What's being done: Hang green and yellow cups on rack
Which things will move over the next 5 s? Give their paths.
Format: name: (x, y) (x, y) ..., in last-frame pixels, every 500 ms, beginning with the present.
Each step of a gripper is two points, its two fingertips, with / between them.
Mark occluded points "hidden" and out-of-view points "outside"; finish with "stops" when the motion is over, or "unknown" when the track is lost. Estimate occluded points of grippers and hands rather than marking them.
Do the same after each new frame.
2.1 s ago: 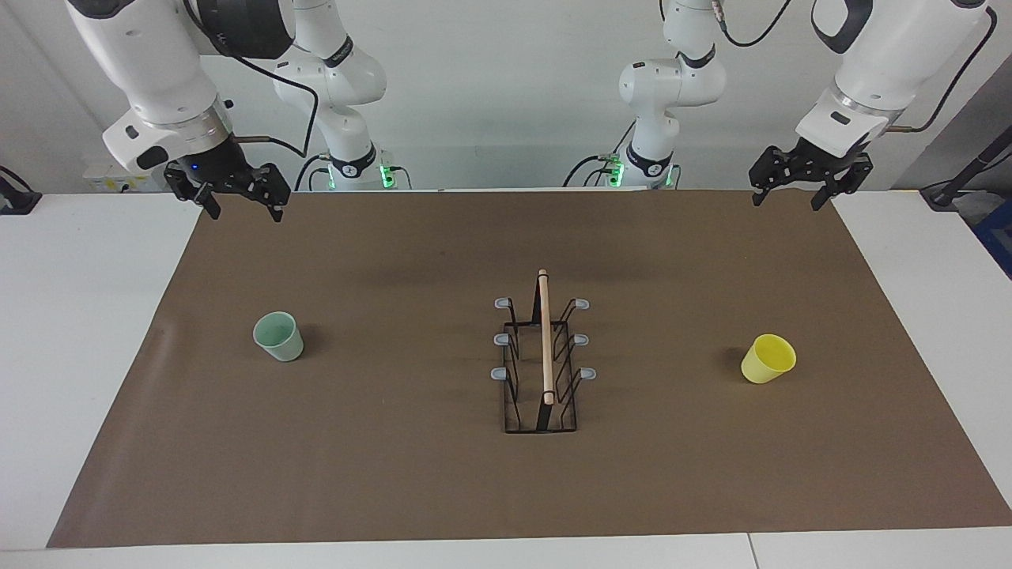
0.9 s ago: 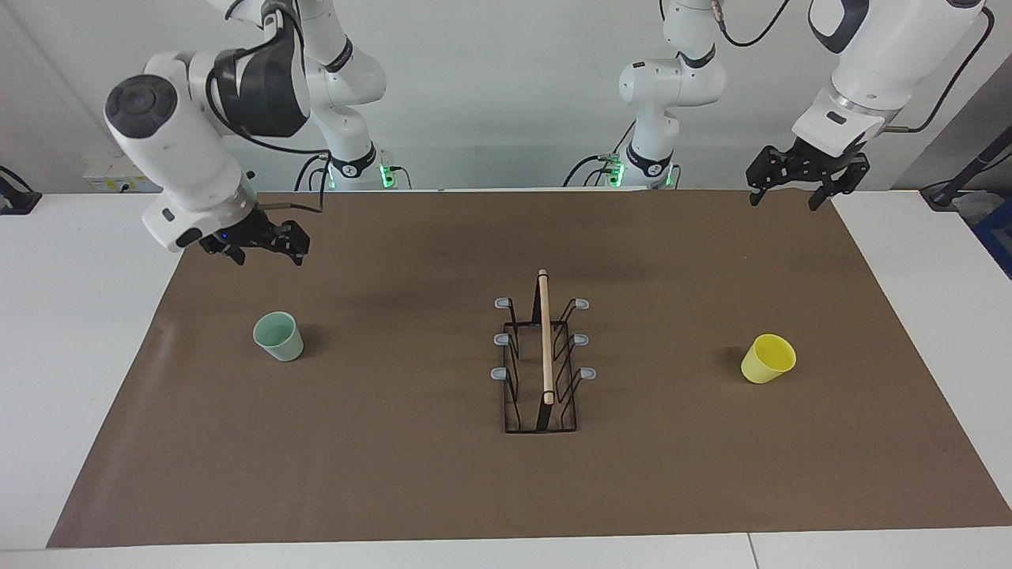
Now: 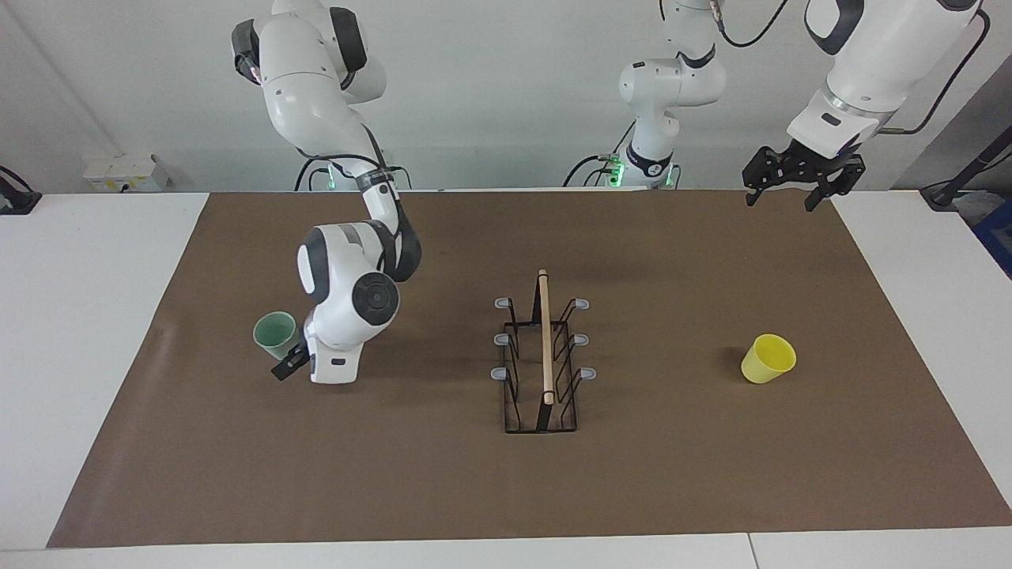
green cup: (278, 337) (278, 337) (278, 336) (278, 335) (276, 335) (289, 323) (318, 309) (371, 311) (407, 299) (434, 287) (479, 274)
robot's left gripper: (754, 201)/(808, 205) (759, 207)/(813, 211) (791, 252)/(833, 247) (809, 312)/(819, 279) (837, 370)/(822, 326) (847, 399)/(825, 355) (861, 411)/(832, 369) (818, 397)/(794, 357) (793, 381)/(769, 343) (784, 388)/(757, 351) (775, 393)/(749, 356)
robot's right gripper: (282, 368)/(317, 338) (289, 364)/(304, 327) (281, 363)/(289, 325) (276, 361)/(280, 330) (274, 359)/(279, 333) (290, 347)/(306, 321) (322, 331)/(345, 307) (358, 329)/(384, 303) (404, 321)/(426, 290) (433, 311)/(455, 278) (481, 297)/(501, 263)

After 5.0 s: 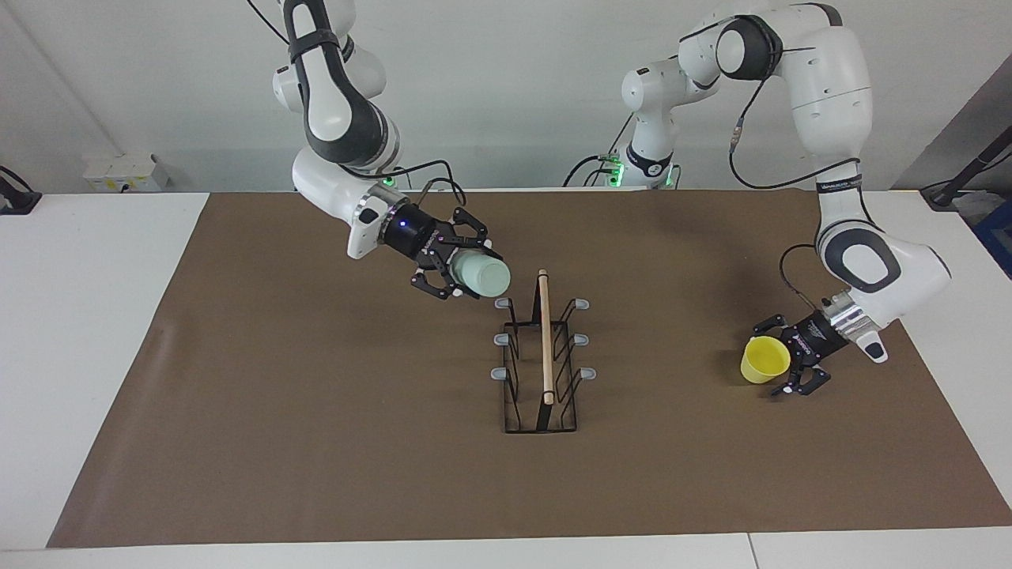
green cup: (481, 273) (495, 275) (503, 279) (508, 292) (506, 302) (502, 312) stops
yellow cup: (765, 359) (746, 368) (756, 359) (744, 333) (683, 304) (625, 293) (597, 284) (593, 292) (582, 298) (573, 319) (577, 318)
robot's left gripper: (774, 394)/(748, 356) (751, 396)/(734, 372) (768, 390)/(753, 366) (761, 366)/(753, 343) (681, 334)/(691, 312) (636, 321)/(648, 300) (614, 309)/(628, 290) (609, 316)/(623, 297) (593, 318)/(613, 294) (588, 317)/(617, 289) (626, 318)/(669, 294)
robot's right gripper: (481, 297)/(501, 263) (496, 297)/(515, 264) (507, 297)/(524, 264) (509, 311)/(525, 280) (507, 319)/(524, 290) (495, 329)/(519, 292) (480, 330)/(509, 292) (402, 336)/(434, 304) (325, 354)/(350, 326) (255, 372)/(270, 341) (227, 375)/(246, 338)

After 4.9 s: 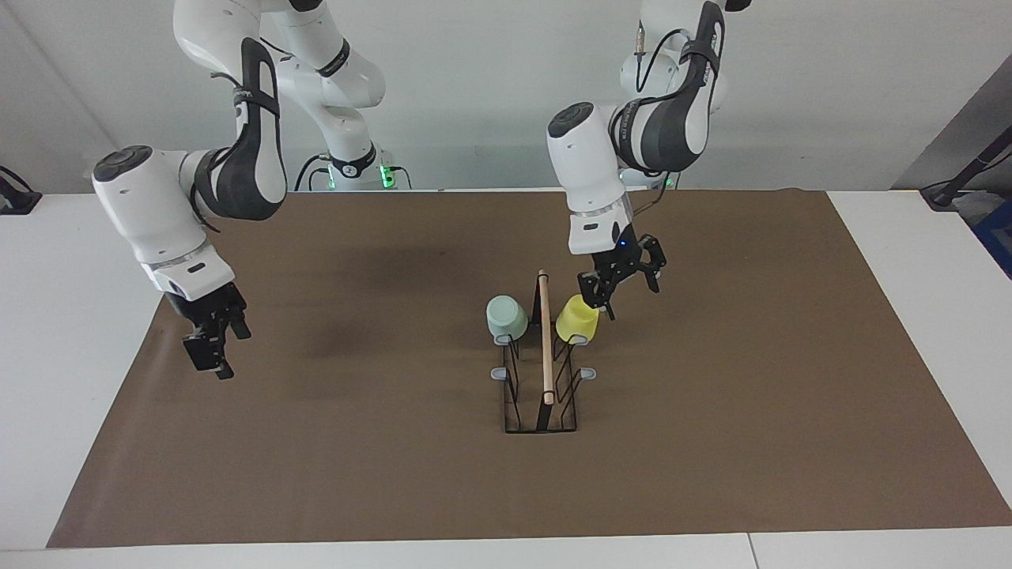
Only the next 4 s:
robot's left gripper: (614, 317)/(654, 292) (668, 322)/(714, 299) (722, 318)/(771, 300) (753, 286)/(803, 280) (781, 231)/(833, 234) (762, 194)/(816, 202) (755, 213)/(809, 220) (745, 214)/(799, 219) (745, 215)/(798, 219)
robot's right gripper: (228, 375)/(244, 339) (255, 358)/(284, 320) (298, 321)/(342, 294) (288, 260)/(344, 256) (222, 204)/(277, 206) stops

